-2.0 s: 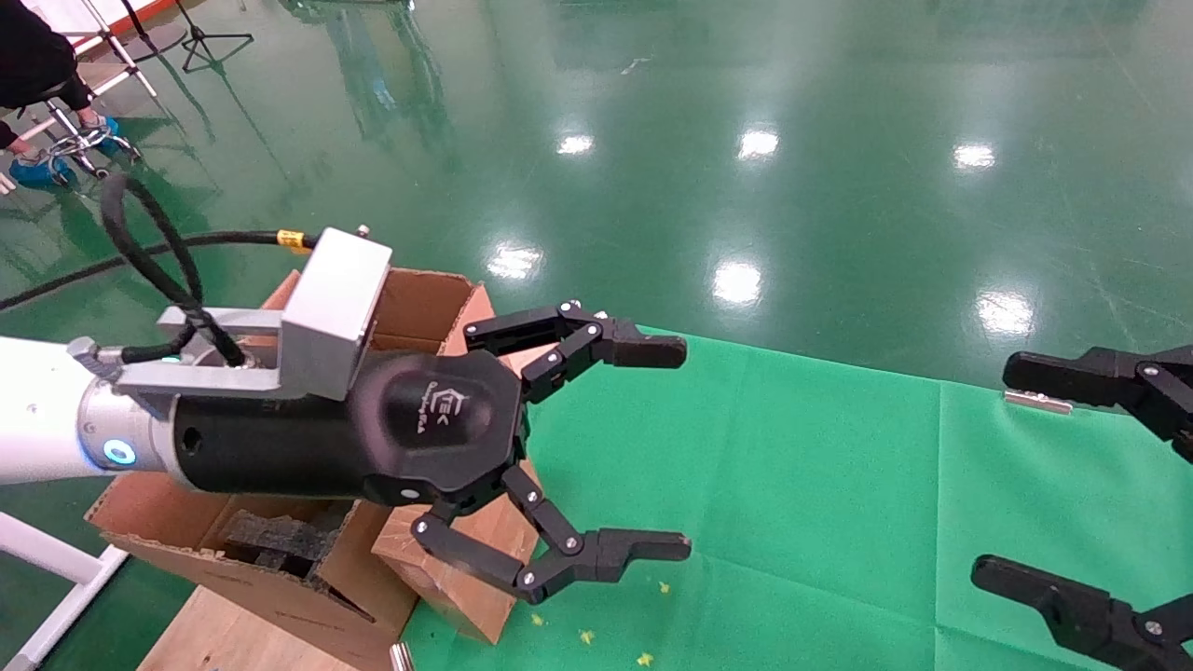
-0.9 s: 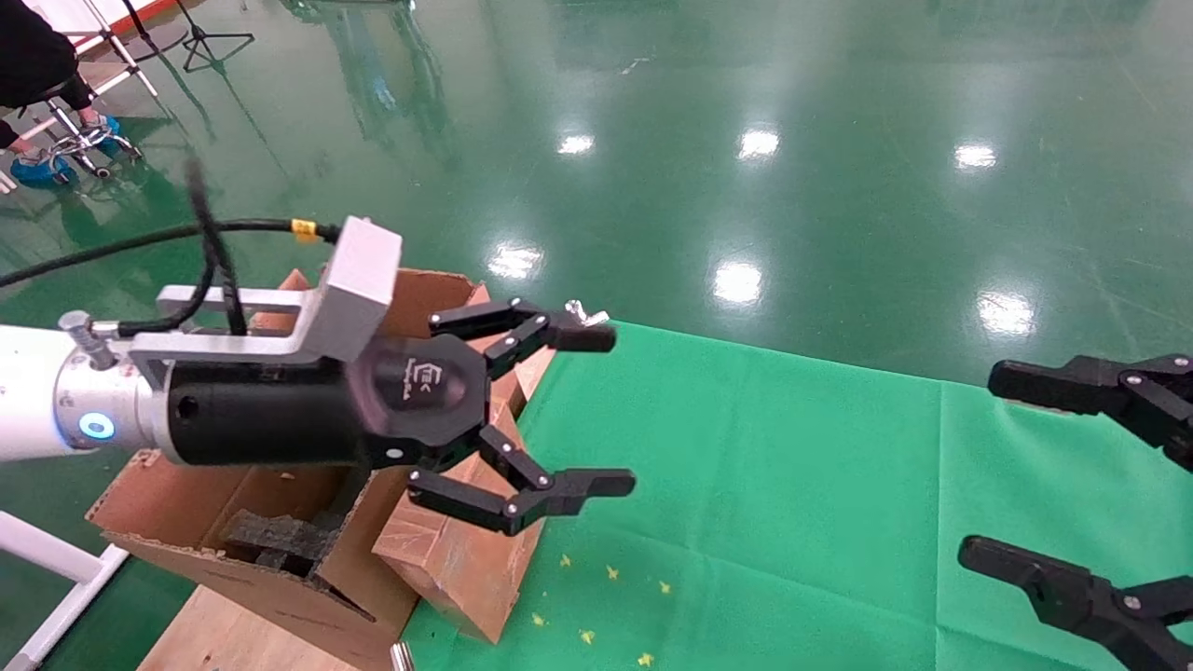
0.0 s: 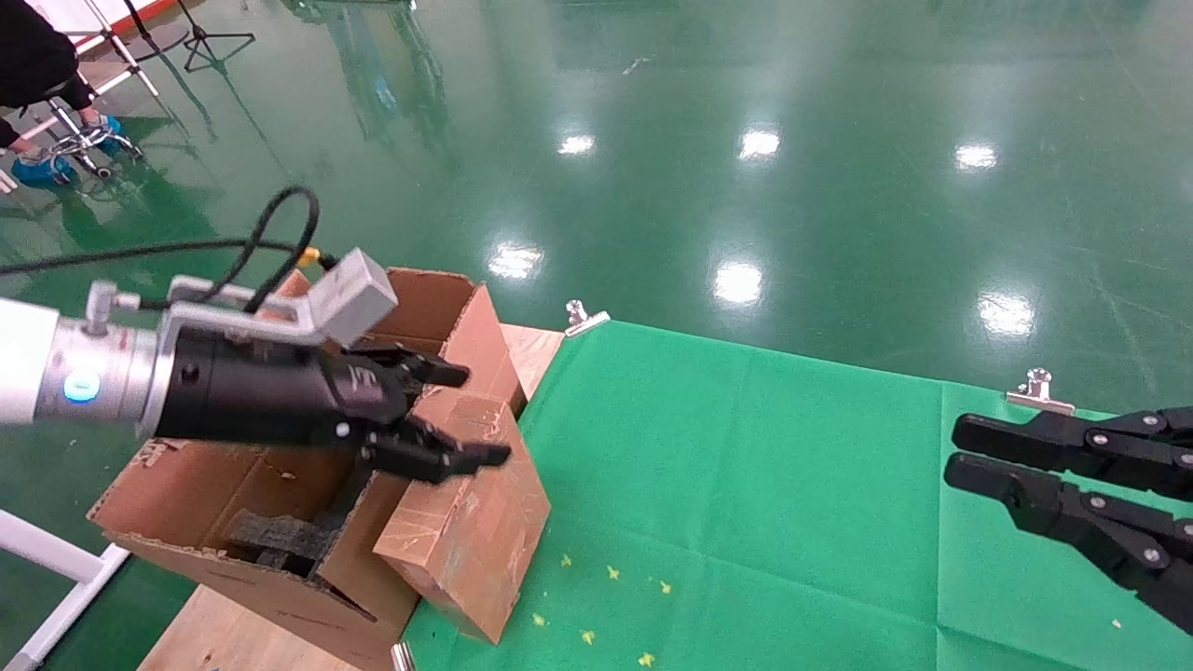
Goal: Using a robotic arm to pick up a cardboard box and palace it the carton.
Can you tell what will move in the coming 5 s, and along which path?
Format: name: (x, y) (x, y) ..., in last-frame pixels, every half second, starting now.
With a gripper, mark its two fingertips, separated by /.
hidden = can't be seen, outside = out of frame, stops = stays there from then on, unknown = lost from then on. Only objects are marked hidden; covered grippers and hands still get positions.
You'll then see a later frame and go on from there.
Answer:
small taped cardboard box: (464, 516) (464, 516) (464, 516) (464, 516) (465, 517) (472, 497) (459, 353) (316, 184) (239, 330) (244, 404) (257, 422)
robot's left gripper: (509, 450)/(481, 385) (494, 475)/(455, 427) (484, 521)/(443, 473) (480, 529)/(440, 482) (481, 523)/(449, 486) (479, 496)/(464, 480) (447, 279)/(438, 274) (273, 195)/(263, 192) (213, 322)/(203, 319) (218, 381)/(209, 378) (237, 408)/(228, 405)
robot's right gripper: (1137, 528)/(1143, 485) (1136, 510)/(1138, 500) (1136, 510)/(1138, 500) (1136, 516)/(1140, 494) (1142, 552)/(1154, 467) (1173, 609)/(1191, 437) (1191, 633)/outside stops

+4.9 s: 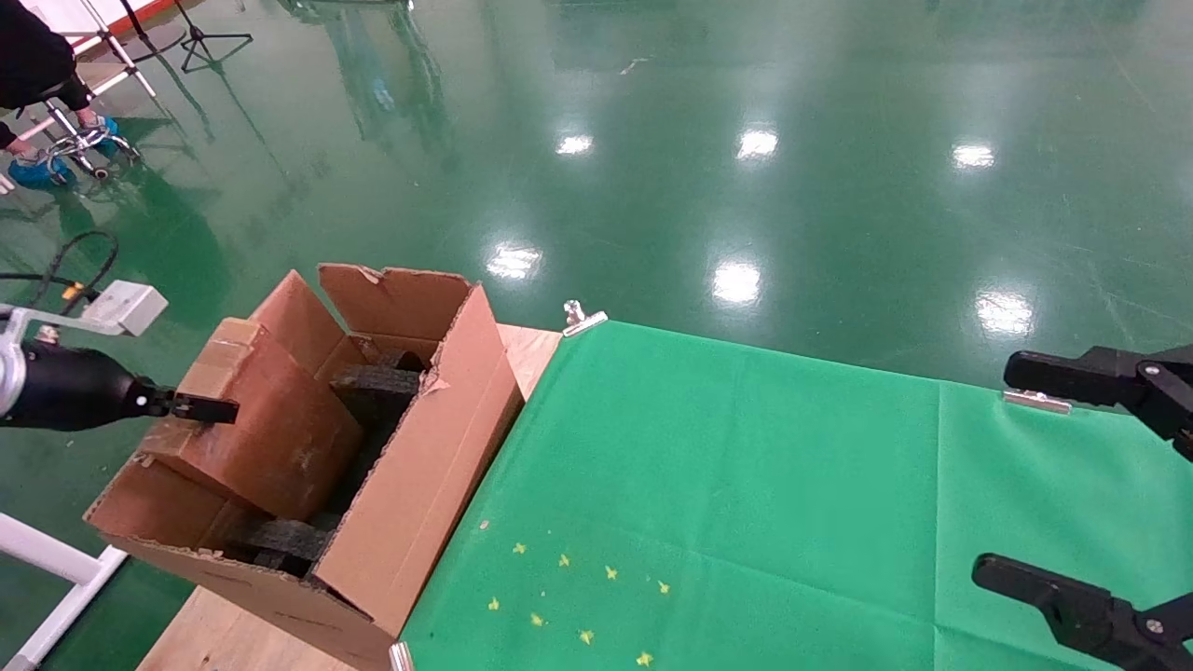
small taped cardboard box: (257, 419) (255, 431) (280, 438) (291, 445) (300, 455) (302, 453) (314, 466) (326, 478) stops
robot's left gripper: (235, 404)/(226, 401) (240, 417)/(232, 415) (265, 429)/(258, 427) (288, 445)/(282, 442) (299, 452)/(293, 450) (299, 452)/(289, 449) (303, 450)/(275, 442) (320, 413)/(271, 403) (347, 306)/(297, 311) (376, 239)/(342, 263) (399, 228)/(365, 243)

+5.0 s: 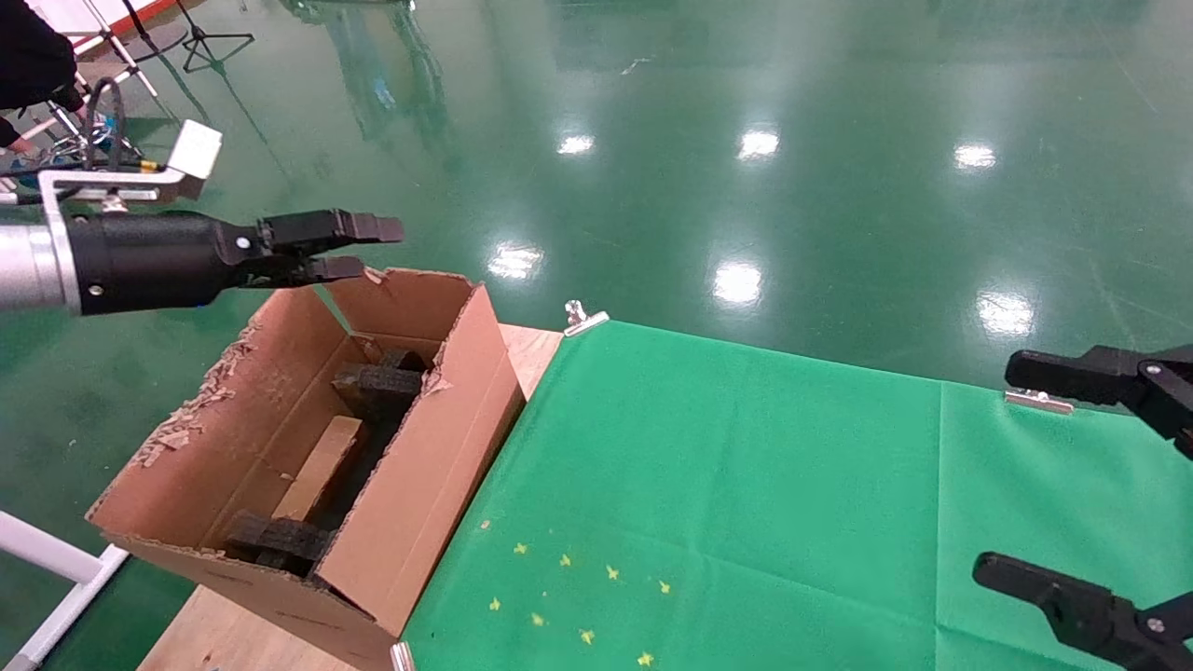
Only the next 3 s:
robot's left gripper: (399, 228)/(365, 243) (468, 228)/(435, 215) (548, 272)/(520, 224) (632, 392)/(618, 286) (686, 560)/(689, 385) (682, 546)/(684, 377) (680, 535)/(680, 370)

